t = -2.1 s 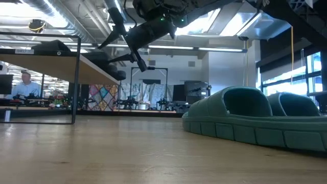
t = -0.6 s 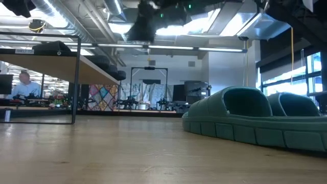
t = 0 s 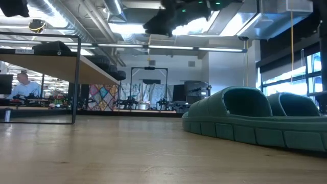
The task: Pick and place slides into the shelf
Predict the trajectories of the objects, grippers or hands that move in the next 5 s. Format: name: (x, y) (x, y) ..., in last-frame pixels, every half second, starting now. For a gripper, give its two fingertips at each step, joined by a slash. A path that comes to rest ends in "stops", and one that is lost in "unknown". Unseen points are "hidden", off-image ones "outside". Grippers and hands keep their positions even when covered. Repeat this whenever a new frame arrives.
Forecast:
robot's left gripper: (26, 15)/outside (40, 13)/outside (41, 14)/(36, 0) (40, 9)/(36, 3) (40, 23)/(40, 23) (44, 32)/(44, 32) (45, 48)/(45, 48) (48, 54)/(48, 54) (52, 54)/(52, 54) (45, 54)/(45, 54) (62, 15)/(62, 15)
robot's right gripper: (143, 28)/(145, 33) (172, 27)/(173, 31) (175, 23)/(176, 27) (175, 23)/(176, 27) (175, 23)/(176, 27) (176, 26)/(177, 29) (177, 29)/(179, 33) (177, 31)/(179, 35) (177, 34)/(179, 37) stops

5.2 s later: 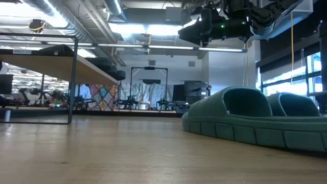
robot's left gripper: outside outside (27, 3)/(27, 3) (25, 9)/(25, 9) stops
robot's right gripper: (177, 33)/(179, 38) (177, 33)/(179, 38) (177, 35)/(179, 40) (181, 55)/(185, 60) (181, 53)/(184, 56) (181, 53)/(185, 57) (180, 51)/(186, 57) (176, 45)/(184, 52) (207, 70)/(222, 71) (213, 93)/(233, 96) (213, 111)/(232, 115)

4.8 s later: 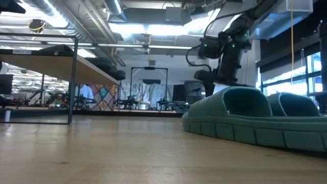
black slide sandal: hidden hidden hidden hidden hidden hidden hidden hidden hidden (175, 76) (131, 52)
robot's right gripper: (207, 106)/(226, 111) (215, 111)/(234, 115) (215, 111)/(233, 114) (211, 110)/(228, 112) (207, 110)/(222, 111) (209, 118)/(222, 117) (206, 114)/(212, 114) (204, 112)/(204, 112) (199, 109)/(200, 109) (154, 49)/(154, 49) outside

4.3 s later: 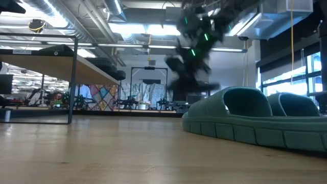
black slide sandal: (192, 86) (148, 62) (104, 37) (69, 21) (67, 34) (65, 43) (62, 47) (62, 46) (63, 46) (61, 46) (51, 45)
robot's right gripper: (178, 86)/(178, 86) outside outside (52, 6)/(53, 7) (55, 23)/(56, 23) (55, 35)/(56, 35) (53, 34)/(57, 37) (55, 23)/(63, 31) (109, 28)/(114, 35) (124, 58)/(129, 62) (104, 52)/(109, 59)

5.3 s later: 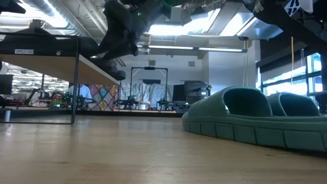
robot's right gripper: (99, 52)/(104, 59) (104, 58)/(110, 64) (130, 50)/(135, 54) (132, 64)/(137, 67) (137, 64)/(142, 67) (200, 38)/(198, 47) (286, 31)/(269, 39) (303, 85)/(289, 77) (294, 101)/(283, 89) (288, 106)/(277, 97) (285, 107)/(275, 96)

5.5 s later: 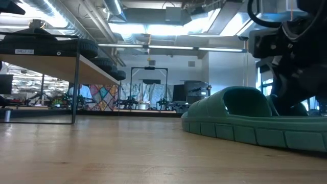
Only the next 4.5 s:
green slide sandal: (286, 112) (276, 95) (205, 80) (163, 79) (151, 99) (149, 102) (147, 105) stops
robot's right gripper: (276, 113)/(273, 109) (264, 83)/(264, 82) (195, 70)/(195, 70) (157, 70)/(157, 70) (146, 88)/(146, 88) (142, 96)/(142, 96) (142, 96)/(141, 94) (142, 95)/(141, 93) (141, 95)/(139, 88) (141, 92)/(139, 86)

